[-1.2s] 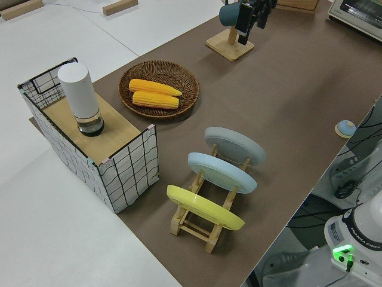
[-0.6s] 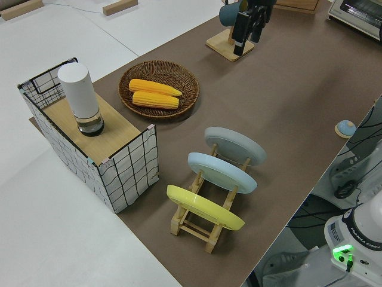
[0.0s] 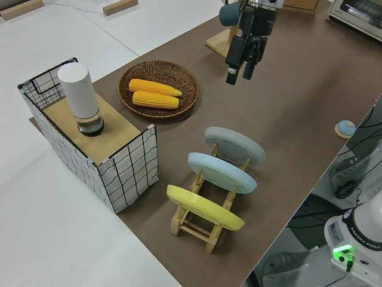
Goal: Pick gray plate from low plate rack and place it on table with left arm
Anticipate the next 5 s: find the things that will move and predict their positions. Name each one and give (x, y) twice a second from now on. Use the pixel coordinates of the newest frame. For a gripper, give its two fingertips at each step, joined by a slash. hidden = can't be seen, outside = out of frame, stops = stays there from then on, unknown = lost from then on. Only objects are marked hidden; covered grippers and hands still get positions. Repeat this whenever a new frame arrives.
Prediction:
gray plate: (235, 146) (235, 145) (234, 143) (237, 138) (251, 122) (265, 106) (272, 100) (266, 111) (261, 120) stops
black robot gripper: (230, 83)/(247, 78) (229, 101)/(240, 96) (227, 119)/(233, 114) (228, 130)/(231, 126) (242, 117)/(244, 113) (257, 105)/(258, 100) (263, 101)/(264, 97) (258, 109)/(261, 103) (252, 106)/(261, 95) (244, 84)/(255, 70) (235, 62)/(250, 46)

